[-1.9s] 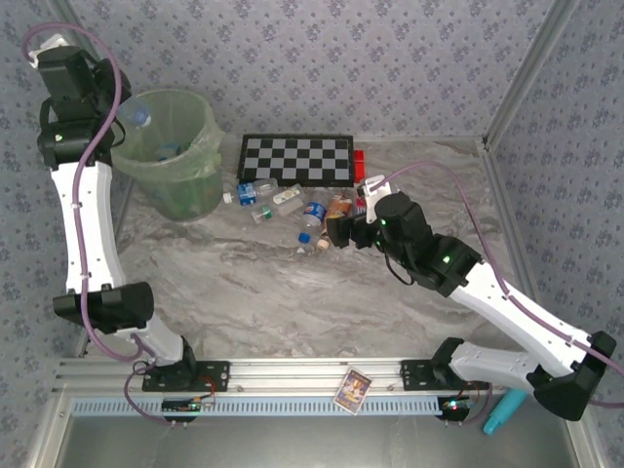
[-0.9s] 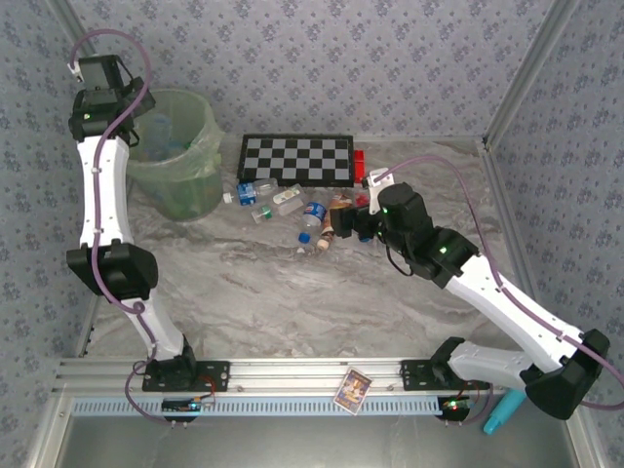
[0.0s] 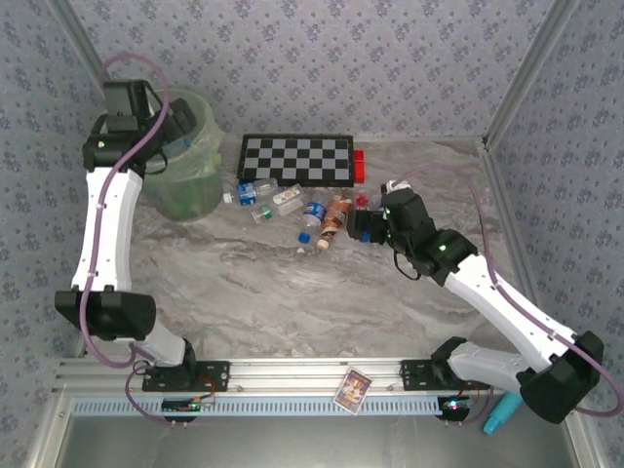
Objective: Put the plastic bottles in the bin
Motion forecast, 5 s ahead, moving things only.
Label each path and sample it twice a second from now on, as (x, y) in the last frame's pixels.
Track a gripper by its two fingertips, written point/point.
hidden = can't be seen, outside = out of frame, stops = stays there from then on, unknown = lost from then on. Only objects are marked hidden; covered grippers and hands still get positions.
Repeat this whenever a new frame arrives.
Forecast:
clear bottle with red label: (362, 212) (362, 212) (362, 211) (362, 211) (356, 206) (342, 193) (328, 180) (313, 184) (304, 187) (276, 176) (241, 160)
robot's left gripper: (143, 135)/(179, 115) (189, 167)/(225, 153) (195, 173)/(231, 159) (187, 179)/(224, 165) (185, 184)/(222, 168) (219, 175)/(246, 157) (269, 176)/(290, 163) (286, 178)/(305, 168) (293, 178)/(308, 171) (294, 178)/(305, 173) (249, 158)/(260, 150)
robot's right gripper: (355, 216)/(392, 217) (369, 234)/(387, 239) (364, 237)/(379, 243) (357, 233)/(368, 236) (356, 225)/(364, 227) (352, 218)/(362, 218) (331, 217)/(341, 214) (317, 221)/(326, 217) (307, 223)/(316, 219) (298, 227)/(331, 214) (313, 219)/(348, 207)

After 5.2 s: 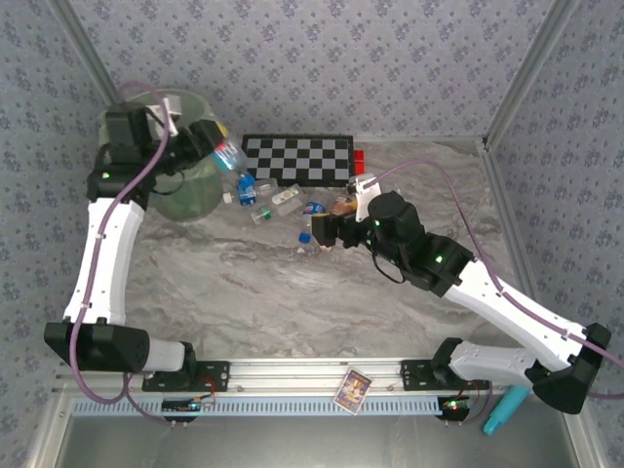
clear bottle with red label: (227, 154) (166, 126) (149, 110) (156, 121) (162, 132) (169, 143) hidden hidden (169, 143) stops
brown coffee bottle: (334, 219) (334, 219) (334, 219) (334, 219) (334, 219) (334, 219) (334, 219) (334, 219) (334, 219) (334, 221) (329, 207)
robot's left gripper: (212, 143)/(223, 133) (141, 121)/(148, 105) (126, 116)/(126, 96) (132, 112)/(129, 92) (132, 117)/(127, 78) (134, 121)/(133, 81) (169, 119)/(187, 85) (233, 153)/(264, 136) (229, 168)/(262, 153) (225, 175)/(257, 160) (229, 177)/(260, 160)
robot's right gripper: (317, 216)/(353, 204) (324, 210)/(359, 199) (329, 205)/(364, 195) (332, 203)/(368, 194) (333, 202)/(369, 193) (332, 203)/(369, 195) (331, 208)/(366, 208) (338, 228)/(355, 233) (323, 234)/(340, 239) (324, 240)/(337, 244) (337, 240)/(347, 242)

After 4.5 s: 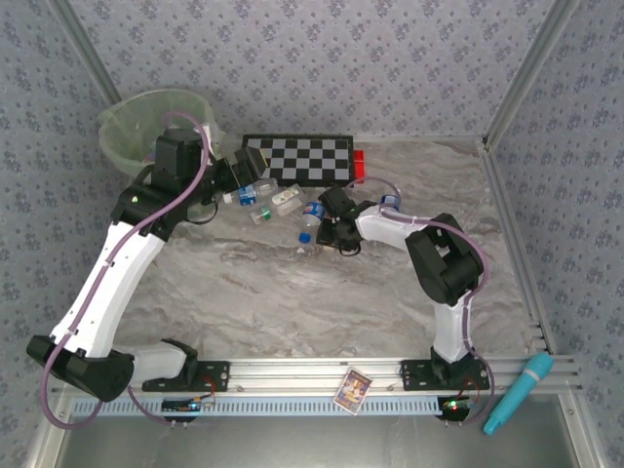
brown coffee bottle: (334, 221) (329, 207) (323, 192) (302, 191) (294, 194) (279, 186) (254, 170) (209, 146) (163, 122) (145, 116) (139, 116)
robot's left gripper: (225, 175)/(257, 160) (229, 177)/(260, 160) (251, 176)/(275, 158) (279, 184)/(299, 172) (286, 187)/(301, 179) (286, 183)/(299, 176) (232, 153)/(243, 141) (158, 124)/(161, 105) (134, 118)/(132, 98) (122, 125)/(117, 104) (120, 130)/(109, 96)
robot's right gripper: (324, 240)/(337, 244) (336, 240)/(347, 243) (323, 221)/(333, 220) (301, 223)/(311, 219) (292, 227)/(302, 222) (284, 231)/(317, 216) (302, 222)/(336, 210) (309, 215)/(343, 204) (318, 208)/(353, 198) (322, 203)/(358, 194) (321, 204)/(357, 195)

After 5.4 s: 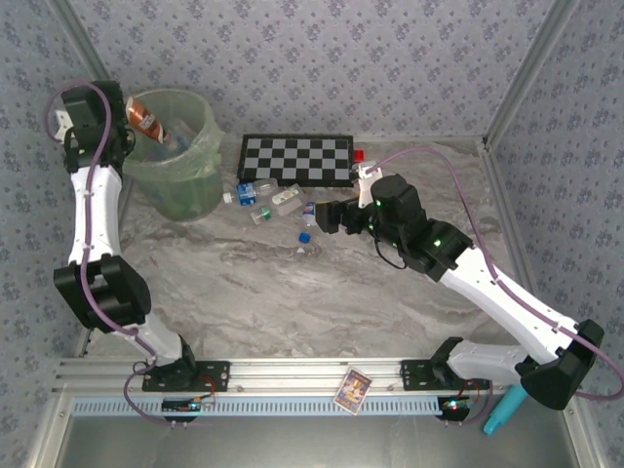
brown coffee bottle: (146, 121) (145, 123) (143, 126) (143, 126) (143, 126) (148, 126) (153, 126) (157, 133) hidden hidden hidden
robot's left gripper: (118, 131)/(108, 92) (114, 131)/(109, 91) (100, 108)/(106, 67) (102, 106)/(116, 68) (105, 108)/(122, 75) (118, 115)/(135, 83) (128, 109)/(146, 78) (135, 99)/(154, 68) (189, 119)/(216, 95) (249, 160)/(282, 147) (260, 181)/(295, 172)
robot's right gripper: (320, 205)/(356, 195) (325, 210)/(361, 199) (334, 215)/(372, 205) (341, 213)/(380, 204) (343, 213)/(382, 206) (343, 212)/(382, 205) (343, 211)/(382, 205) (349, 214)/(387, 210) (382, 214)/(417, 224) (392, 227)/(410, 238) (382, 226)/(395, 236)

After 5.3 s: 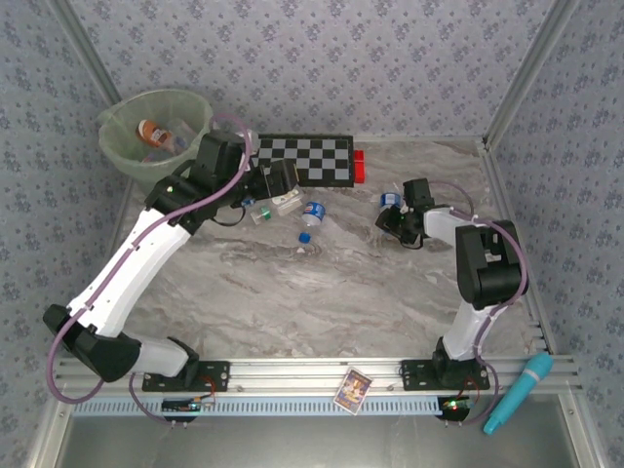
water bottle with blue label and cap: (389, 208) (391, 205) (387, 188) (385, 190) (369, 186) (358, 186) (353, 187) (351, 188) (350, 188) (348, 188) (330, 180)
robot's left gripper: (253, 183)/(289, 174) (252, 184)/(288, 176) (266, 185)/(301, 176) (287, 171)/(316, 157) (302, 162)/(324, 147) (328, 173)/(348, 162) (341, 177)/(358, 168) (343, 178)/(361, 169) (345, 176)/(364, 168) (347, 175)/(361, 169) (331, 170)/(345, 163)
robot's right gripper: (381, 225)/(392, 232) (383, 225)/(391, 229) (380, 215)/(389, 217) (381, 222)/(390, 223) (368, 220)/(377, 219) (359, 219)/(369, 217) (353, 222)/(363, 220) (353, 222)/(362, 220) (352, 222)/(362, 220) (350, 222)/(365, 219) (345, 223)/(381, 217)

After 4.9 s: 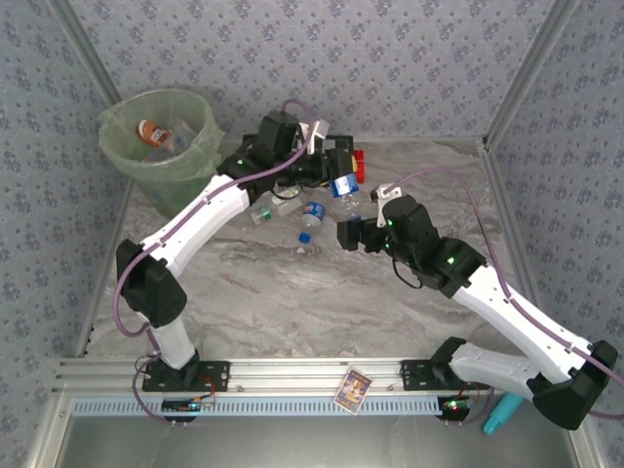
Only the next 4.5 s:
water bottle with blue label and cap: (344, 187) (293, 160) (248, 145) (202, 132) (167, 125) (141, 120) (156, 112) (168, 129) (174, 143) (175, 141)
robot's left gripper: (339, 173)/(354, 167) (284, 145)/(298, 135) (211, 124)/(223, 110) (182, 122)/(193, 106) (122, 117)/(128, 94) (112, 124)/(114, 100) (127, 115)/(124, 91) (138, 124)/(137, 89) (132, 118)/(136, 81) (172, 107)/(194, 75)
robot's right gripper: (344, 224)/(380, 218) (347, 222)/(384, 217) (347, 220)/(384, 215) (347, 219)/(384, 215) (347, 219)/(383, 215) (348, 217)/(384, 213) (348, 218)/(384, 214) (353, 218)/(390, 214) (354, 216)/(391, 213) (361, 216)/(398, 219)

